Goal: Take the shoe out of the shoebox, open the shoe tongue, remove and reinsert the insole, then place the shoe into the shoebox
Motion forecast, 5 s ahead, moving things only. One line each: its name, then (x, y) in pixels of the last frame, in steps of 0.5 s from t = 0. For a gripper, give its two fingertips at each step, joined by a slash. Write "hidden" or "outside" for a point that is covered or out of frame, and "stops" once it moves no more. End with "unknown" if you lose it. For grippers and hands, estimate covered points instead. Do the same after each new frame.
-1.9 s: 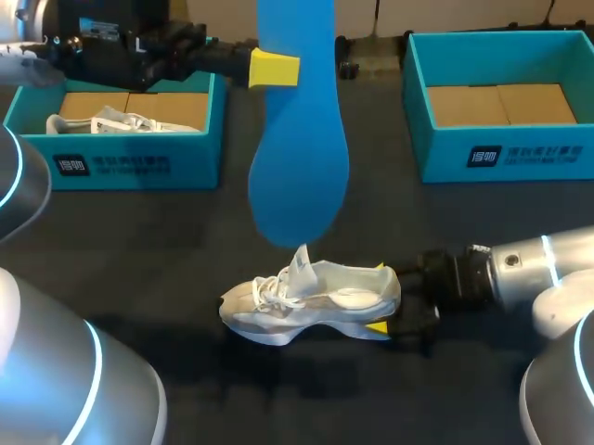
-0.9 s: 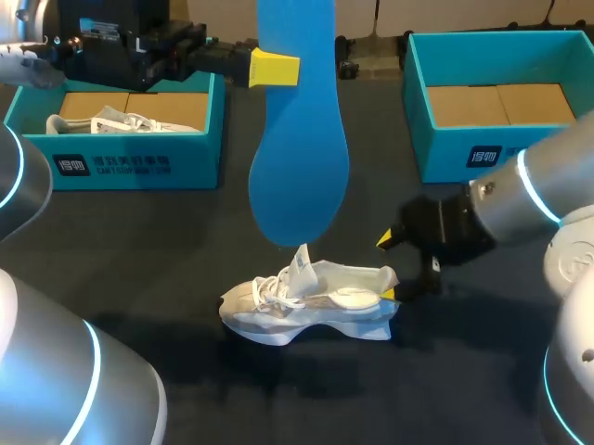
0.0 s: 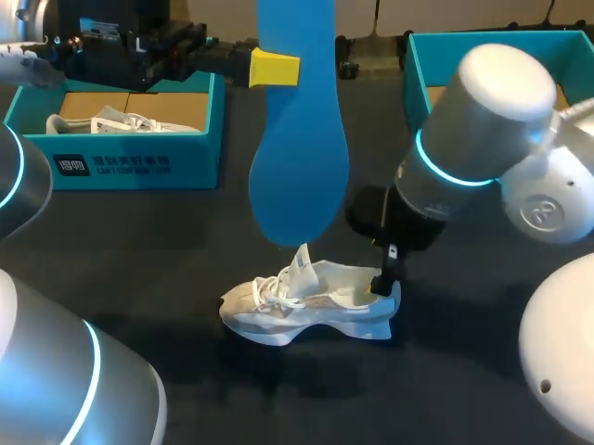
robot's right gripper: (373, 293)/(378, 249) (368, 297)/(374, 252) (351, 284)/(357, 238) (338, 281)/(344, 235) (338, 293)/(344, 250) (339, 291)/(343, 268) (339, 284)/(339, 282) (340, 274)/(341, 273) (340, 281)/(342, 279) (336, 297)/(339, 296) (336, 302)/(338, 302)

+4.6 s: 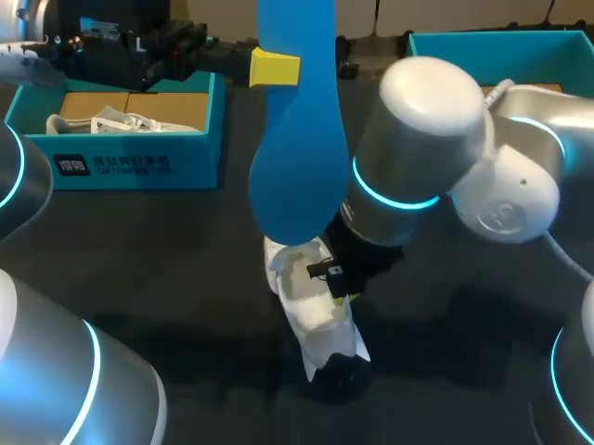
blue and black insole: (299, 113) (299, 113) (299, 113) (299, 113) (299, 113) (299, 113) (299, 113) (299, 113) (291, 102) (283, 91) (278, 93)
robot's left gripper: (300, 68)/(299, 70) (300, 68)/(299, 70) (300, 68)/(299, 70) (300, 68)/(299, 70) (300, 68)/(299, 70) (300, 68)/(299, 69) (300, 68)/(299, 69) (300, 68)/(299, 69) (300, 68)/(299, 69) (292, 67)/(291, 69) (278, 86)/(277, 90)
robot's right gripper: (338, 301)/(340, 300) (335, 304)/(337, 304) (333, 306)/(335, 306) (325, 307)/(340, 309) (322, 281)/(368, 288) (334, 257)/(375, 273) (369, 212)/(391, 241) (380, 212)/(390, 245) (391, 194)/(392, 230) (401, 187)/(399, 225) (401, 186)/(398, 225)

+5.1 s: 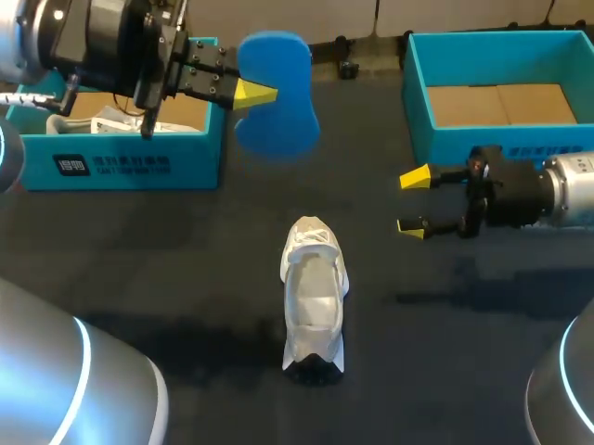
blue and black insole: (278, 95) (277, 115) (278, 139) (279, 158) (281, 165) (282, 172) (286, 175) (293, 177) (302, 183) (309, 187) (312, 191)
robot's left gripper: (277, 89)/(276, 93) (279, 111)/(277, 115) (279, 136)/(278, 140) (281, 168)/(280, 170) (282, 179)/(281, 181) (280, 187)/(279, 189) (286, 182)/(286, 184) (295, 189)/(294, 190) (307, 197)/(307, 199) (312, 201)/(311, 202) (316, 206)/(316, 207)
robot's right gripper: (401, 186)/(398, 225) (400, 186)/(398, 225) (401, 186)/(398, 224) (401, 186)/(398, 225) (400, 186)/(398, 224) (400, 186)/(398, 224) (401, 186)/(398, 224) (401, 186)/(398, 224) (382, 172)/(384, 211) (358, 163)/(360, 201) (331, 164)/(336, 197)

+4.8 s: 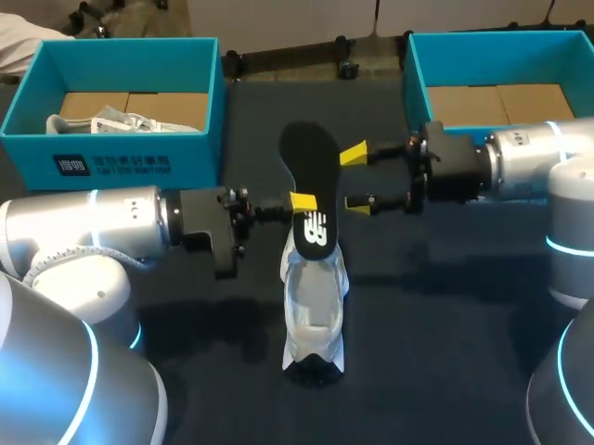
blue and black insole: (312, 189) (313, 193) (315, 197) (314, 199) (314, 200) (313, 198) (313, 195) (313, 197) (315, 195) (318, 206) (320, 212)
robot's left gripper: (315, 204)/(315, 205) (318, 212)/(318, 213) (318, 214)/(318, 215) (317, 215)/(317, 216) (317, 216)/(317, 217) (317, 216)/(316, 217) (316, 216)/(316, 217) (316, 216)/(316, 217) (314, 213)/(312, 222) (275, 195)/(261, 225) (246, 169)/(217, 193)
robot's right gripper: (340, 163)/(345, 201) (326, 168)/(329, 194) (323, 173)/(325, 193) (322, 177)/(323, 194) (321, 178)/(322, 193) (316, 180)/(317, 192) (312, 180)/(313, 187) (314, 180)/(315, 186) (317, 183)/(317, 185) (322, 196)/(323, 198) (321, 202)/(321, 204)

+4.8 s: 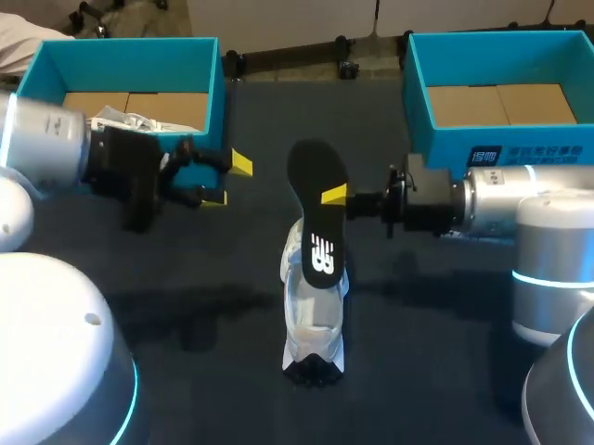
robot's left gripper: (250, 171)/(227, 198) (247, 167)/(214, 194) (265, 115)/(223, 148) (301, 98)/(250, 123) (334, 108)/(277, 123) (359, 113)/(301, 118) (346, 120)/(287, 120) (309, 135)/(251, 145) (281, 128)/(230, 151) (260, 125)/(224, 156) (253, 134)/(231, 169)

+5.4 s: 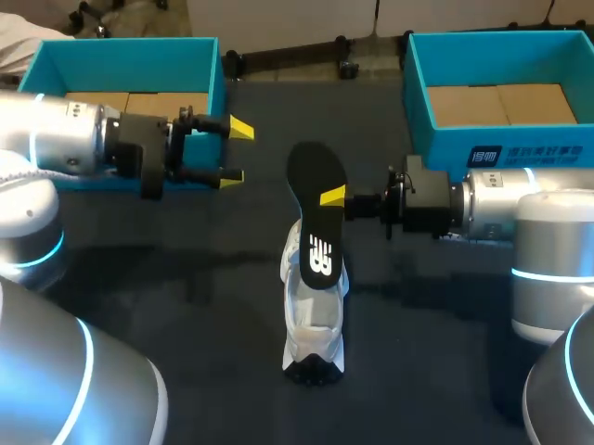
blue and black insole: (318, 213) (318, 214) (318, 214) (317, 216) (313, 218) (313, 218) (313, 218) (314, 217) (297, 219) (285, 238) (283, 269)
robot's left gripper: (252, 136)/(243, 175) (264, 146)/(257, 188) (296, 159)/(291, 200) (311, 165)/(306, 206) (312, 174)/(308, 201) (314, 178)/(312, 197) (317, 185)/(315, 196) (319, 189)/(319, 192) (307, 191)/(307, 194) (288, 206)/(287, 209) (288, 240)/(287, 242)
robot's right gripper: (320, 202)/(320, 204) (320, 203)/(320, 204) (320, 203)/(320, 204) (318, 205)/(318, 207) (315, 206)/(315, 208) (314, 207)/(314, 208) (314, 206)/(315, 208) (315, 204)/(315, 210) (333, 197)/(339, 222) (344, 200)/(351, 226) (361, 200)/(380, 223)

